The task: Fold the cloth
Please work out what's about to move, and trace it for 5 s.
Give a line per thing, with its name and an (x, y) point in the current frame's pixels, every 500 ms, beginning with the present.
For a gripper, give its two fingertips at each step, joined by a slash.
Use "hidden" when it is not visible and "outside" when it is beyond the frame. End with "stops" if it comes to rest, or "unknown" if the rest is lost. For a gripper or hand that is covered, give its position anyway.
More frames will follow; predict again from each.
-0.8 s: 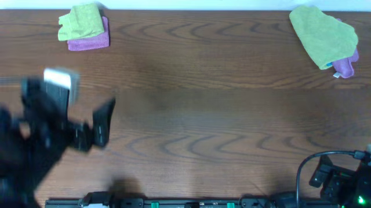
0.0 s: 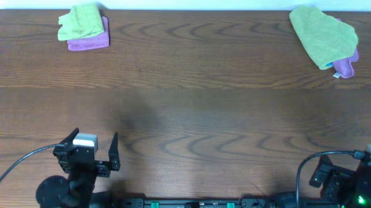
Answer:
robot's left gripper: (80, 127)/(116, 132) (82, 123)/(115, 125) (79, 125)/(111, 123) (75, 127)/(106, 122) stops
robot's right gripper: (323, 154)/outside (323, 154)/outside (323, 154)/outside (323, 154)/outside (323, 154)/outside (323, 154)/outside (336, 142)/outside (308, 124)/(348, 136) (289, 124)/(323, 134) (282, 126)/(314, 136) (274, 128)/(305, 136)

